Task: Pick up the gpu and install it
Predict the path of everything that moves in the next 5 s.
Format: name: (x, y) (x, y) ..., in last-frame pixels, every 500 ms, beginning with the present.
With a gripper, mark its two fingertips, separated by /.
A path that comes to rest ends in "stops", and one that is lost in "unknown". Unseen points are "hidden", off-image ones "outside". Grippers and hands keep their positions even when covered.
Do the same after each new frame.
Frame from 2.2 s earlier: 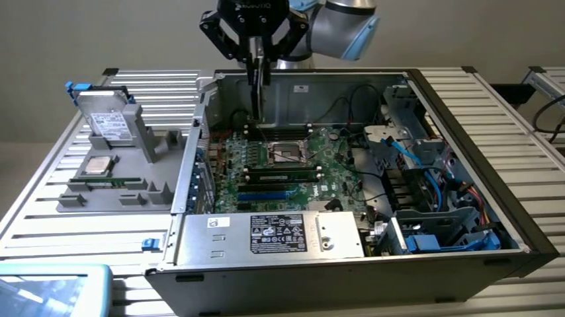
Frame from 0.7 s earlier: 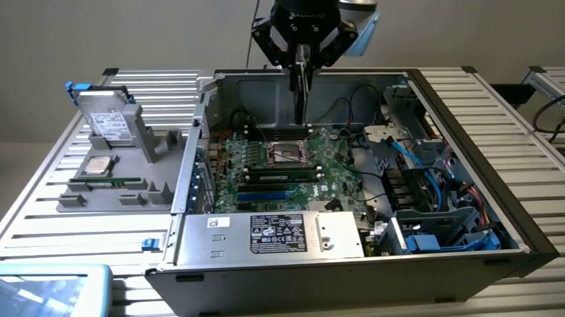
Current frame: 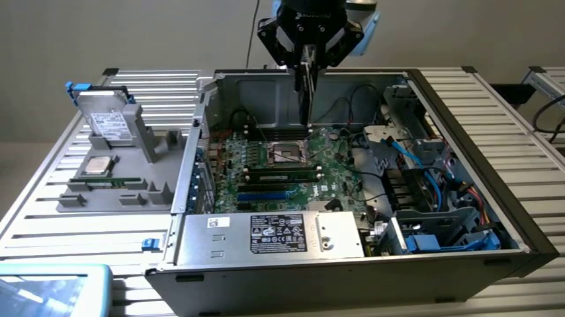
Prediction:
graphics card: (305, 89) (305, 89) (305, 89) (305, 89) (303, 89) (301, 89) (299, 89) (297, 89) (295, 88) stops
gripper: (309, 85)/(297, 85) (309, 85)/(297, 85) (309, 85)/(297, 85) (308, 84)/(296, 85) (307, 84)/(294, 85) (305, 85)/(293, 86) (303, 84)/(292, 86) (302, 84)/(291, 87) (300, 84)/(289, 87) stops

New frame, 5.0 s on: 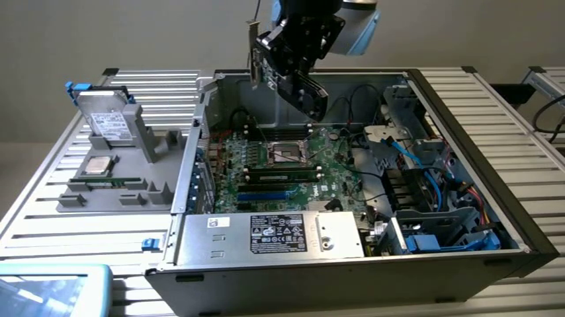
graphics card: (291, 87) (289, 87) (288, 87) (287, 87) (286, 88) (284, 89) (283, 89) (281, 90) stops

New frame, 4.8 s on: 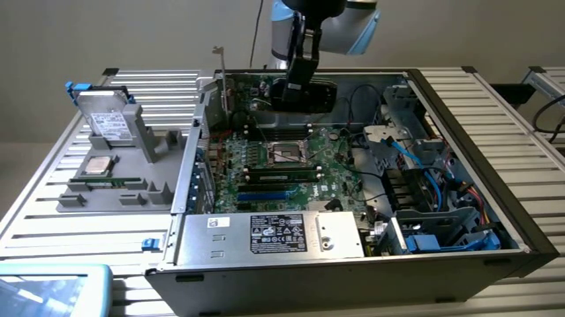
graphics card: (279, 93) (279, 95) (280, 96) (280, 100) (281, 104) (281, 108) (280, 111) (278, 115) (276, 119) stops
gripper: (290, 90)/(290, 98) (291, 93)/(291, 100) (291, 93)/(292, 101) (291, 96)/(292, 103) (291, 100)/(292, 108) (291, 104)/(292, 111) (291, 108)/(292, 116) (288, 112)/(289, 120) stops

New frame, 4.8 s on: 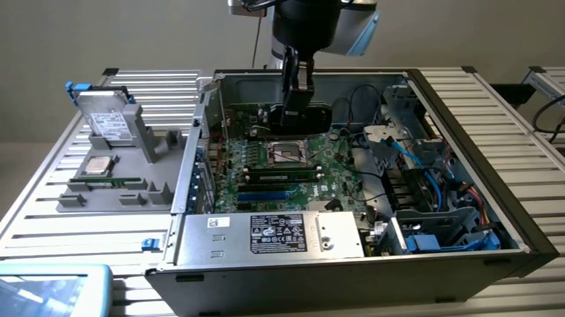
graphics card: (276, 120) (276, 121) (275, 123) (273, 126) (270, 129) (268, 132) (267, 139) (267, 145) (267, 152) (267, 157) (266, 161)
gripper: (287, 115)/(288, 123) (287, 116)/(288, 124) (287, 117)/(287, 125) (284, 120)/(285, 128) (279, 123)/(279, 131) (278, 127)/(278, 135) (277, 134)/(278, 142) (277, 142)/(278, 150) (277, 148)/(277, 156) (277, 152)/(277, 160) (276, 156)/(277, 165)

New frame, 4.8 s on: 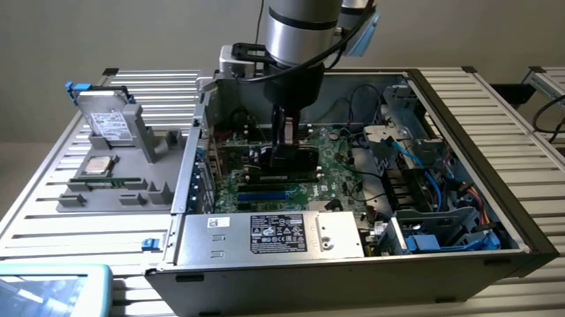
graphics card: (267, 159) (266, 163) (266, 167) (265, 170) (263, 174) (260, 177) (258, 179) stops
gripper: (276, 154)/(277, 163) (276, 159)/(276, 167) (275, 163)/(276, 172) (274, 166)/(275, 174) (273, 169)/(274, 178) (271, 172)/(271, 180) (269, 174)/(269, 183) stops

